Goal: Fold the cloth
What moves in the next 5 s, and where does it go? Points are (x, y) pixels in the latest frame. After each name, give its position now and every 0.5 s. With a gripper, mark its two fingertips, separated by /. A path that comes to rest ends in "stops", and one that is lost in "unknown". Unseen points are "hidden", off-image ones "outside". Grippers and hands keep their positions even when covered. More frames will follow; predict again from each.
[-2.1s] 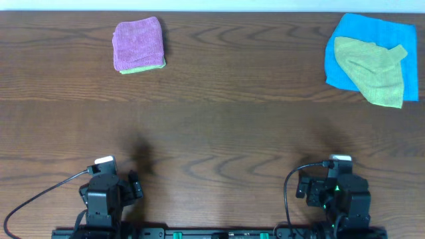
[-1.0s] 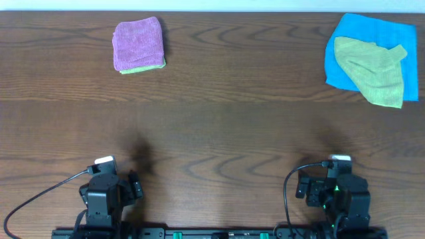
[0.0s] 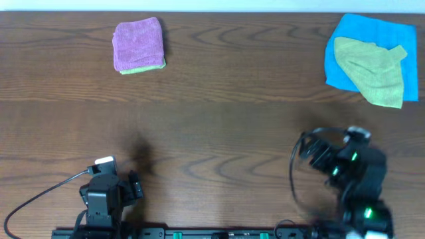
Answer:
light green cloth: (373, 70) (373, 70) (373, 70) (373, 70) (373, 70) (368, 64) (341, 67) (300, 69) (260, 90) stops
blue cloth: (373, 57) (373, 57) (373, 57) (373, 57) (373, 57) (369, 53) (365, 54) (363, 56) stops
robot's right gripper: (306, 131)/(331, 146) (376, 76)/(397, 104) (395, 53)/(397, 81) (380, 65)/(385, 88) (384, 65)/(389, 80) (374, 67)/(374, 67) (369, 52)/(369, 52) (294, 54)/(294, 54) (225, 94)/(256, 88) (252, 66)/(274, 56) (229, 73)/(246, 66)

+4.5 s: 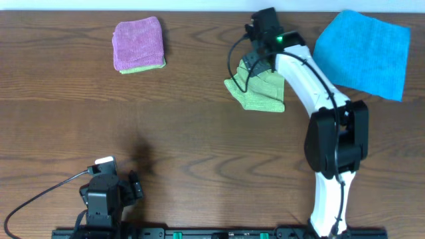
light green cloth: (260, 87) (260, 88) (260, 89) (259, 95) (252, 119) (247, 137) (246, 136) (247, 135) (248, 135) (253, 142) (259, 148)
robot's right gripper: (252, 66)/(274, 56) (229, 73)/(246, 66) (233, 76)/(239, 73) (246, 89)/(246, 89) (243, 131)/(247, 130) (229, 132)/(254, 119) (245, 133)/(275, 122) (245, 147)/(271, 136) (263, 143)/(263, 143) (283, 155)/(283, 155) (275, 177)/(309, 184)

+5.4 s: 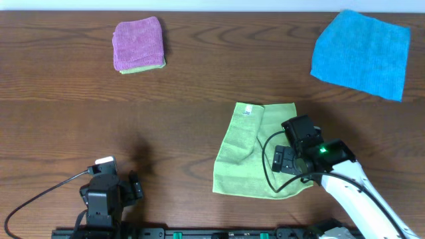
light green cloth: (263, 153) (263, 153) (263, 153) (263, 153) (263, 153) (264, 145) (269, 130) (272, 128) stops
robot's left gripper: (99, 180)/(132, 173) (99, 180)/(132, 173) (120, 174)/(148, 163) (152, 169)/(175, 160) (184, 132)/(212, 127) (181, 121)/(211, 117) (176, 122)/(206, 118) (213, 119)/(241, 121) (236, 98)/(237, 98) (230, 99)/(231, 99) (226, 101)/(226, 101)
robot's right gripper: (280, 161)/(314, 169) (277, 157)/(312, 162) (272, 157)/(306, 162) (268, 151)/(298, 154) (279, 129)/(279, 129) (275, 108)/(275, 108) (280, 83)/(280, 83) (277, 89)/(308, 90) (282, 104)/(313, 105) stops

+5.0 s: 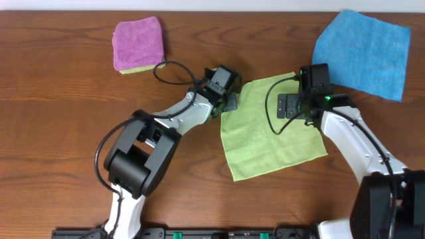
light green cloth: (272, 127) (270, 125) (261, 123) (253, 121) (252, 121) (252, 121) (251, 121) (249, 121) (246, 121) stops
robot's left gripper: (226, 101)/(226, 101) (212, 98)/(213, 98) (196, 86)/(197, 86) (198, 92)/(199, 92) (195, 85)/(195, 85) (221, 100)/(222, 100) (217, 107)/(217, 107) (215, 101)/(216, 101) (214, 98)/(215, 98) (203, 97)/(217, 96) (188, 116)/(202, 115)
robot's right gripper: (282, 106)/(314, 107) (283, 107)/(313, 109) (295, 123)/(304, 125) (295, 141)/(295, 141) (295, 140)/(295, 140) (292, 135)/(292, 135) (292, 137)/(292, 137) (285, 146)/(285, 146) (276, 149)/(276, 149) (267, 147)/(290, 150) (270, 157)/(300, 165)

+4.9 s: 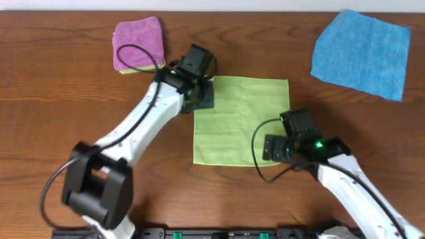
robot's left gripper: (194, 104)/(208, 103) (183, 154)/(196, 155) (183, 167)/(208, 168) (192, 155)/(215, 154) (197, 154)/(216, 153) (198, 159)/(217, 157) (205, 164)/(207, 164) (206, 165)/(206, 165) (206, 165)/(206, 165) (208, 166)/(208, 166) (210, 147)/(211, 147)
robot's right gripper: (267, 150)/(297, 156) (272, 167)/(302, 180) (265, 159)/(294, 167) (268, 156)/(296, 164) (274, 162)/(303, 173) (280, 159)/(309, 171) (285, 162)/(304, 175) (278, 149)/(291, 162) (288, 158)/(288, 158) (288, 154)/(288, 154) (287, 143)/(287, 143)

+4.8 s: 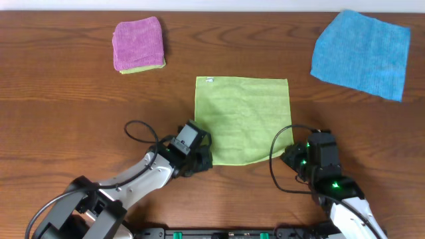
light green cloth: (243, 120) (243, 113) (243, 106) (243, 102) stops
robot's left gripper: (209, 162)/(210, 162) (209, 141)/(209, 141) (205, 116)/(206, 116) (207, 103)/(207, 103) (211, 94)/(212, 94) (208, 96)/(208, 96) (204, 92)/(205, 92) (193, 93)/(218, 85) (197, 86)/(223, 84) (186, 81)/(210, 78) (189, 83)/(212, 81)
robot's right gripper: (287, 148)/(287, 148) (287, 135)/(287, 135) (289, 126)/(289, 126) (286, 110)/(286, 110) (289, 104)/(289, 104) (292, 98)/(292, 98) (290, 96)/(290, 96) (277, 91)/(305, 99) (283, 95)/(305, 103) (283, 96)/(297, 100) (287, 92)/(299, 94)

